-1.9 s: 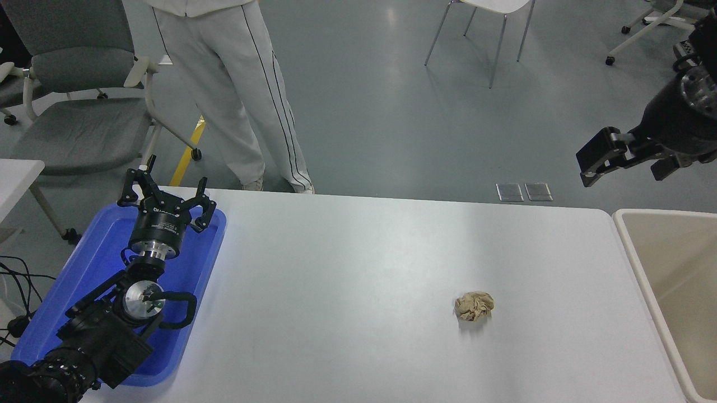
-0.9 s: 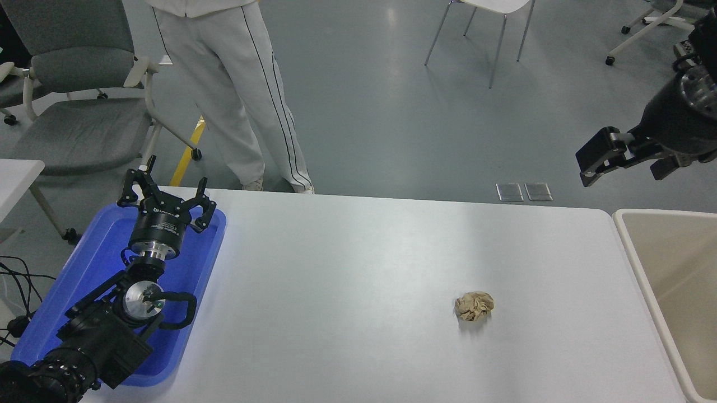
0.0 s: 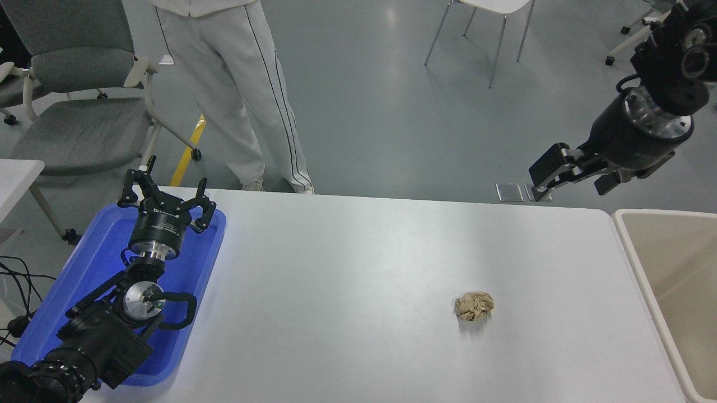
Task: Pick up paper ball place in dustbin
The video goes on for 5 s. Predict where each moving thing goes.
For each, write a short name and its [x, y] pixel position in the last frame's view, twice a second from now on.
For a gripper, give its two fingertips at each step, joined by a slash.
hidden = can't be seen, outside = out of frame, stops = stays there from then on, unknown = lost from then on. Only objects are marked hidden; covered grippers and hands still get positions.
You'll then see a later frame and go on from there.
crumpled brown paper ball: [474, 306] [474, 306] [474, 306] [474, 306] [474, 306] [474, 306] [475, 307] [482, 309] [494, 300] [512, 273] [533, 211]
robot's right gripper: [540, 193]/[599, 188] [496, 238]/[547, 233] [470, 250]/[516, 246] [444, 282]/[486, 275] [441, 289]/[479, 280] [457, 299]/[493, 285] [470, 310]/[494, 300] [482, 312]/[482, 312] [496, 302]/[496, 302] [518, 274]/[518, 274] [537, 210]/[537, 210]

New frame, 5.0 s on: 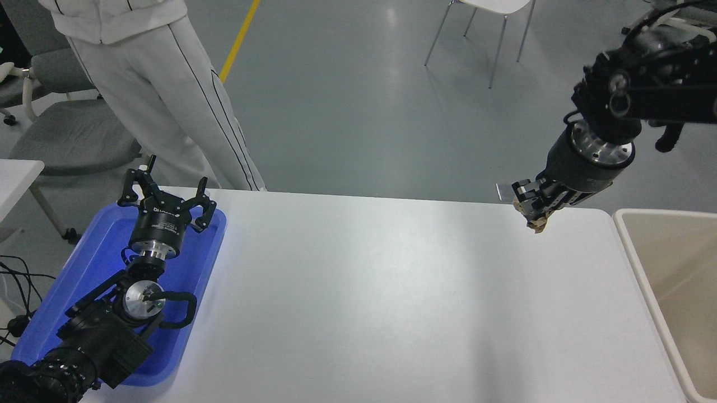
crumpled brown paper ball: [532, 215] [552, 162] [612, 159] [713, 178] hidden hidden hidden hidden hidden hidden hidden
robot's right gripper: [536, 215]/[536, 215] [548, 161]/[548, 161] [600, 159]/[600, 159] outside outside outside outside outside outside [715, 282]/outside outside

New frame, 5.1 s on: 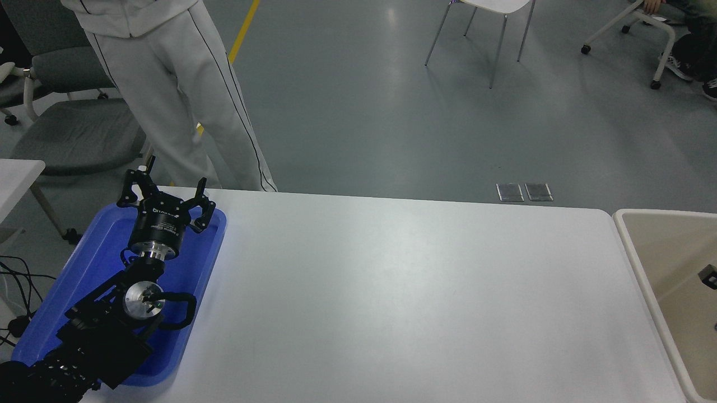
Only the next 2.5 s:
robot's right gripper: outside outside [702, 232]/[710, 276] [651, 186]/[624, 222] [602, 172]/[564, 201] [578, 174]/[538, 200]

